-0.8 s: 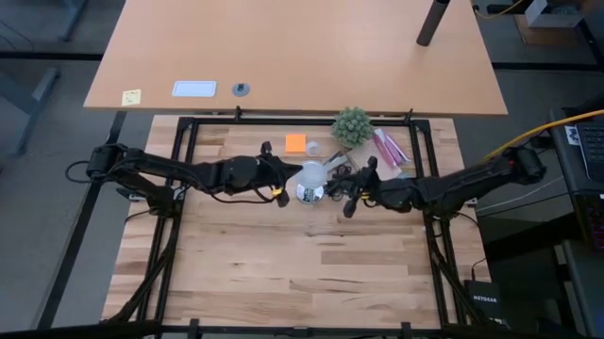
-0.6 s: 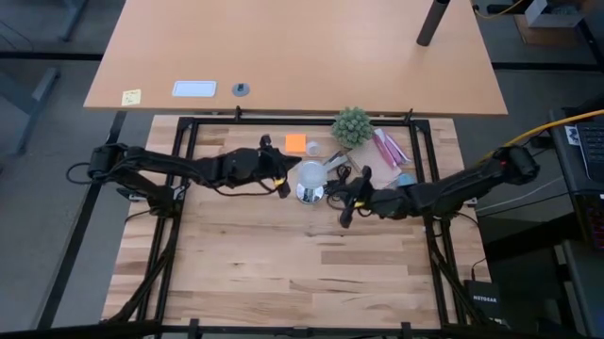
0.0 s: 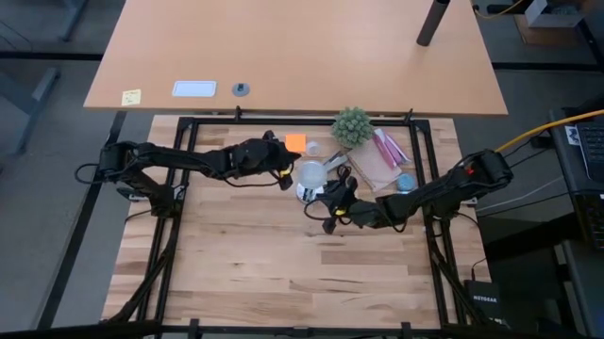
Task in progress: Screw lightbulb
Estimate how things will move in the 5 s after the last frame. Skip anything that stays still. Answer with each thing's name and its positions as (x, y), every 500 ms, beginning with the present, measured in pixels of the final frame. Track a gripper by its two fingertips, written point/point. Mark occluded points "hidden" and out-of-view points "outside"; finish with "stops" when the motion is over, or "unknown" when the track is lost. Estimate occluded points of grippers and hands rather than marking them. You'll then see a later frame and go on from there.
chrome lamp socket base: (310, 191) (310, 191) (313, 190) (313, 190) (313, 190) (314, 191) (317, 194) (322, 199) stops
robot's left gripper: (301, 157)/(301, 157) (300, 167)/(300, 167) (302, 179)/(302, 179) (304, 180)/(304, 180) (300, 160)/(300, 160) (303, 157)/(303, 157) (308, 164)/(308, 164) (308, 178)/(308, 178) stops
robot's right gripper: (317, 195)/(317, 195) (320, 186)/(320, 186) (324, 172)/(324, 172) (322, 170)/(323, 169) (331, 168)/(331, 168) (328, 187)/(328, 187) (329, 179)/(329, 179) (332, 166)/(332, 166) (326, 166)/(326, 166) (325, 165)/(325, 165) (320, 170)/(320, 170)

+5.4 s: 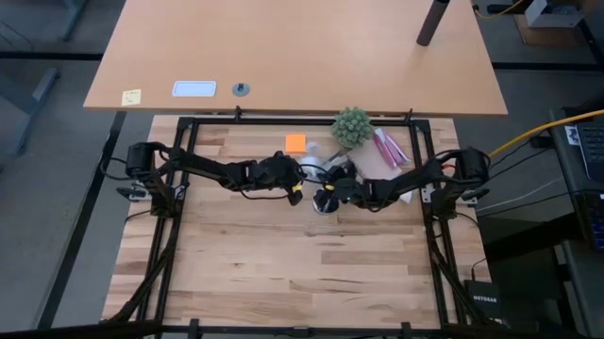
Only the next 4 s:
robot's left gripper: (308, 176)/(308, 176) (304, 178)/(304, 178) (302, 169)/(302, 169) (240, 152)/(240, 152) (243, 182)/(243, 182) (242, 194)/(242, 194) (241, 197)/(241, 197) (237, 193)/(237, 193) (234, 189)/(234, 189)
robot's right gripper: (318, 174)/(318, 174) (316, 175)/(316, 175) (318, 163)/(318, 163) (371, 143)/(371, 143) (361, 177)/(361, 177) (363, 181)/(363, 180) (364, 183)/(364, 183) (371, 177)/(371, 177) (378, 170)/(378, 170)

